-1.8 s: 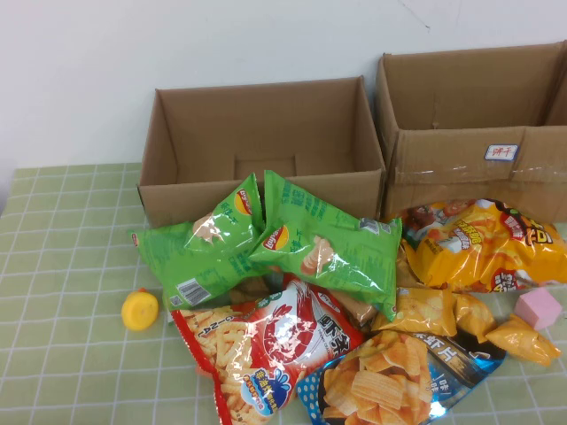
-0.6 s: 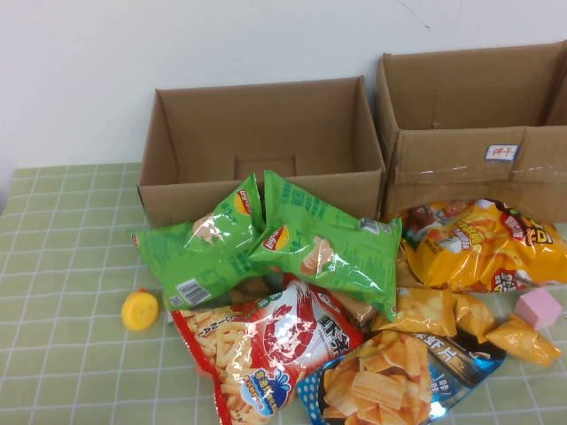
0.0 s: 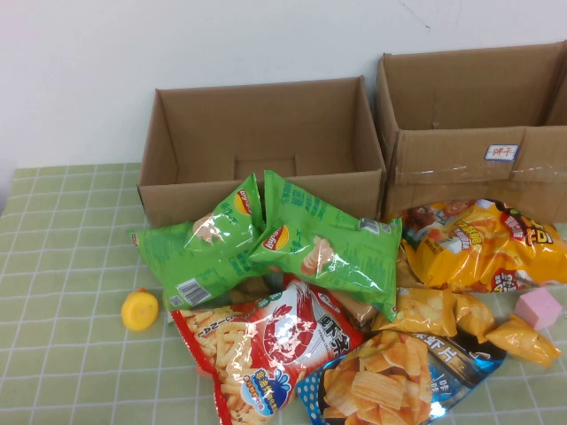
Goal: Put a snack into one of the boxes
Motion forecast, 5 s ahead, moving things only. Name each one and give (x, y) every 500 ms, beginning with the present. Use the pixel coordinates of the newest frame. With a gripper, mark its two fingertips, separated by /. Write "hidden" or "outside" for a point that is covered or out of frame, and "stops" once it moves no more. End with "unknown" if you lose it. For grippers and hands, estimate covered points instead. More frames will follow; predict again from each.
large yellow-orange chip bag: (481, 245) (481, 245) (481, 245) (481, 245) (481, 245) (481, 245) (477, 247) (477, 238) (517, 141) (490, 47) (382, 18)
robot's right gripper: outside outside outside outside (562, 224)/(562, 224) (535, 256)/outside (531, 251)/outside (521, 278)/(547, 275) outside outside outside

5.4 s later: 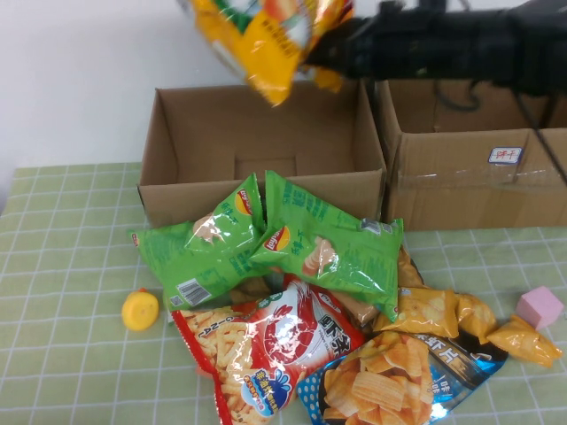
large yellow-orange chip bag: (268, 28) (237, 135) (237, 135) (237, 135) (237, 135) (225, 136) (215, 145) (223, 152) stops
green Lay's chip bag with white barcode: (204, 248) (204, 248) (204, 248) (204, 248) (204, 248) (200, 251) (174, 274) (133, 307) stops
robot's right gripper: (303, 49)/(307, 49) (286, 82)/(319, 83) (341, 1)/(343, 1) (288, 103)/(289, 102) (272, 147)/(272, 147) (253, 141)/(253, 141) (197, 205)/(197, 205) (192, 163)/(192, 163) (272, 82)/(272, 81) (455, 137)/(455, 137) outside

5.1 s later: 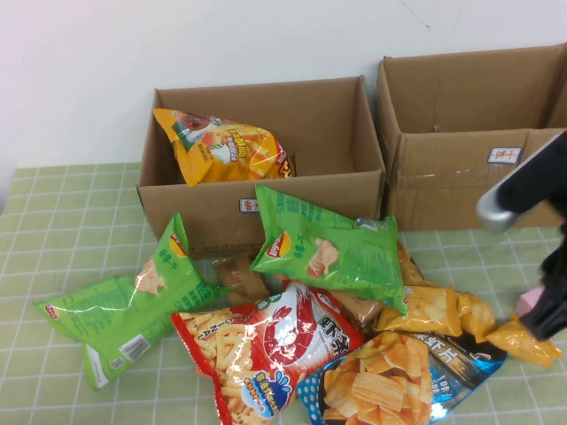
small yellow snack packet: (523, 341) (523, 342) (523, 343) (526, 330) (529, 224) (487, 46) (464, 133) hidden hidden hidden hidden
robot's right gripper: (554, 278)/(565, 267) (528, 332)/(563, 306) (495, 358)/(525, 336) (511, 352)/(529, 341) (531, 239)/(549, 231) (467, 27)/(485, 18) (475, 78)/(519, 73) (549, 5)/(550, 5) outside outside outside

